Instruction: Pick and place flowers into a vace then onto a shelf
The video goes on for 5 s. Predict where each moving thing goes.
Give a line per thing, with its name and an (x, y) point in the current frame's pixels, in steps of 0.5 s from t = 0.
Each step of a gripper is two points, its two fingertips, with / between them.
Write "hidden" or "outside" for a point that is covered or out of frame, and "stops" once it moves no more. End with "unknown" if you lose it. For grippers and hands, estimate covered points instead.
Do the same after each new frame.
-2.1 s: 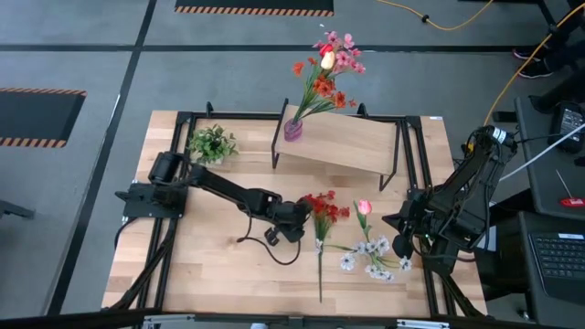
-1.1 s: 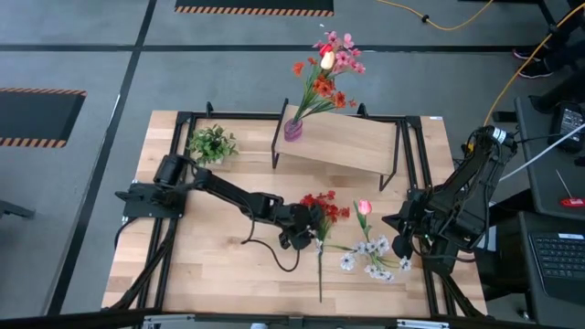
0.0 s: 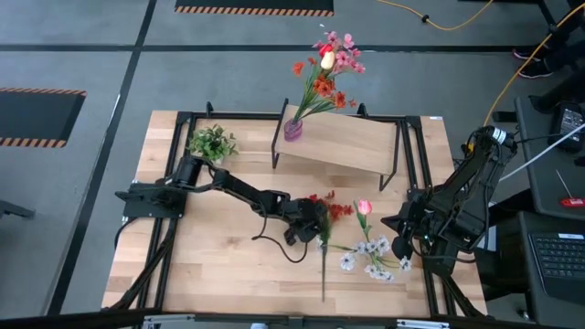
red flower bunch: (326, 228) (312, 217) (299, 204) (290, 188) (285, 177) (283, 169) (281, 163) (279, 162) (278, 164) (278, 161) (280, 158)
robot's left gripper: (320, 229)/(317, 231) (314, 225)/(314, 225) (299, 212)/(299, 212) (292, 198)/(292, 198) (287, 189)/(287, 189) (285, 180)/(285, 180) (284, 174)/(284, 174) (282, 173)/(282, 173) (281, 176)/(281, 176) (282, 172)/(282, 172) (282, 168)/(282, 168)
robot's right gripper: (382, 221)/(383, 220) (380, 219)/(381, 218) (377, 211)/(378, 210) (374, 193)/(375, 192) (366, 178)/(366, 177) (344, 174)/(344, 173) (329, 171)/(330, 169) (306, 180)/(306, 178) (302, 191)/(305, 178) (293, 188)/(296, 174) (290, 190)/(293, 177)

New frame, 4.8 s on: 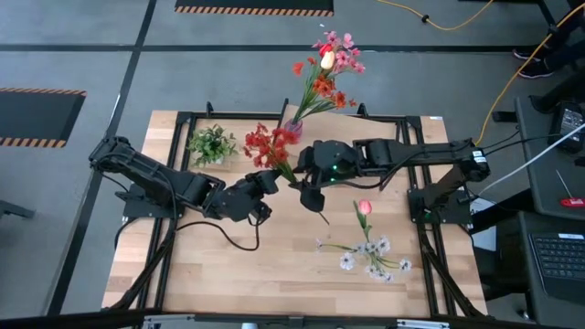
red flower bunch: (278, 160) (284, 155) (276, 156) (271, 156) (278, 142) (315, 128) (356, 153) (396, 175) (411, 189) (419, 207) (423, 226)
robot's left gripper: (281, 170)/(281, 170) (284, 167)/(284, 167) (286, 169)/(286, 169) (289, 171)/(288, 172) (279, 194)/(278, 198) (269, 200)/(269, 200) (272, 206)/(272, 206) (274, 213)/(274, 213) (274, 213)/(274, 213) (274, 218)/(274, 218) (275, 220)/(275, 220)
robot's right gripper: (291, 186)/(294, 173) (291, 189)/(293, 175) (291, 186)/(293, 174) (293, 173)/(293, 173) (291, 158)/(291, 157) (327, 144)/(327, 143) (366, 172)/(366, 171) (391, 193)/(391, 192) (407, 213)/(407, 213) (410, 219)/(409, 218) (411, 233)/(411, 232)

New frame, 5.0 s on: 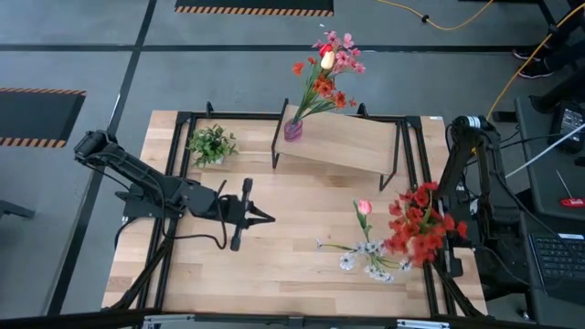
red flower bunch: (423, 226) (426, 260) (431, 257) (435, 254) (439, 251) (441, 256) (421, 260) (403, 256) (394, 248) (389, 247) (383, 244)
pink tulip: (365, 226) (365, 226) (365, 226) (365, 226) (365, 226) (365, 226) (365, 226) (365, 226) (370, 224) (376, 223) (378, 223)
robot's left gripper: (275, 220)/(275, 220) (287, 219)/(287, 219) (295, 218)/(295, 218) stops
robot's right gripper: (411, 233)/(411, 232) (420, 256)/(420, 256) (431, 254)/(431, 253) (421, 250)/(421, 250) (415, 246)/(415, 246) (416, 250)/(416, 250) (399, 255)/(399, 255) (386, 260)/(386, 259) (384, 249)/(384, 249) (381, 252)/(381, 252) (379, 254)/(378, 253)

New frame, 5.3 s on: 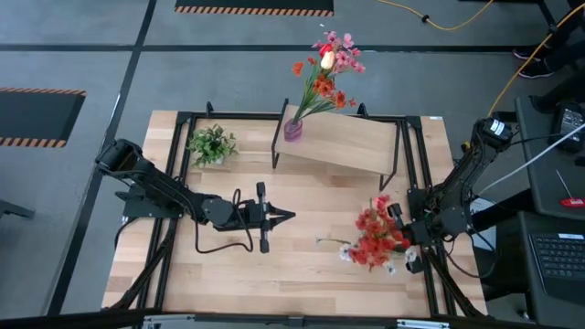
red flower bunch: (379, 238) (381, 241) (383, 245) (382, 253) (380, 260) (380, 260) (380, 260) (380, 260) (380, 259) (381, 255) (382, 252)
white flower bunch: (370, 254) (366, 253) (363, 251) (363, 249) (364, 245) (364, 245) (364, 245) (364, 245) (364, 244) (364, 242) (364, 239)
robot's right gripper: (375, 248)/(373, 241) (380, 255)/(376, 244) (383, 252)/(378, 239) (391, 248)/(385, 236) (393, 249)/(387, 238) (387, 248)/(383, 237) (386, 252)/(380, 234) (381, 259)/(375, 239) (372, 262)/(368, 242) (365, 261)/(363, 241) (363, 257)/(362, 244)

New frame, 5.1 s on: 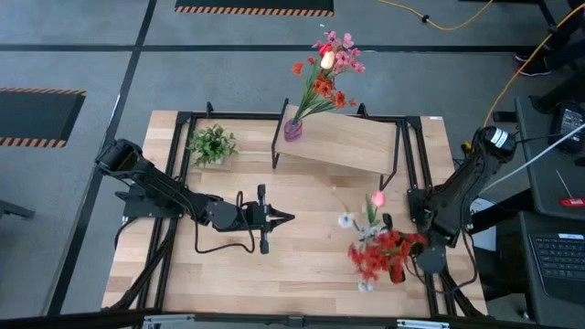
red flower bunch: (382, 251) (385, 220) (382, 185) (379, 140) (376, 116) (374, 112) stops
pink tulip: (373, 218) (389, 187) (401, 154) (407, 122) (406, 101) (403, 97) (404, 99) stops
white flower bunch: (364, 239) (363, 201) (358, 162) (362, 115) (366, 90) stops
clear glass vase: (368, 249) (371, 222) (371, 194) (372, 162) (370, 146) stops
robot's left gripper: (295, 217)/(295, 217) (295, 216)/(295, 216) (296, 192)/(296, 193) (295, 163)/(295, 164) (293, 161)/(293, 162) (286, 155)/(286, 156) stops
robot's right gripper: (362, 256)/(361, 243) (360, 227)/(359, 215) (359, 188)/(362, 176) (365, 153)/(371, 143) (366, 134)/(374, 125) (368, 129)/(376, 121) (364, 131)/(372, 124) (367, 132)/(375, 124) stops

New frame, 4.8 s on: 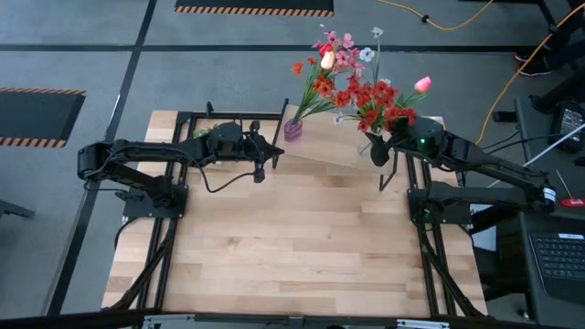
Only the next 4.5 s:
robot's left gripper: (284, 152)/(284, 152) (284, 152)/(284, 152) (284, 152)/(284, 152) (283, 151)/(283, 151) (276, 151)/(276, 152) (271, 147)/(271, 147) (256, 151)/(256, 151) (236, 151)/(237, 151) (227, 155)/(227, 155) (225, 156)/(225, 156)
robot's right gripper: (366, 133)/(376, 124) (370, 135)/(379, 125) (375, 139)/(384, 129) (378, 142)/(388, 132) (383, 150)/(391, 139) (377, 157)/(377, 156) (367, 164)/(367, 163) (349, 173)/(349, 172) (342, 179)/(342, 179) (341, 180)/(341, 180)

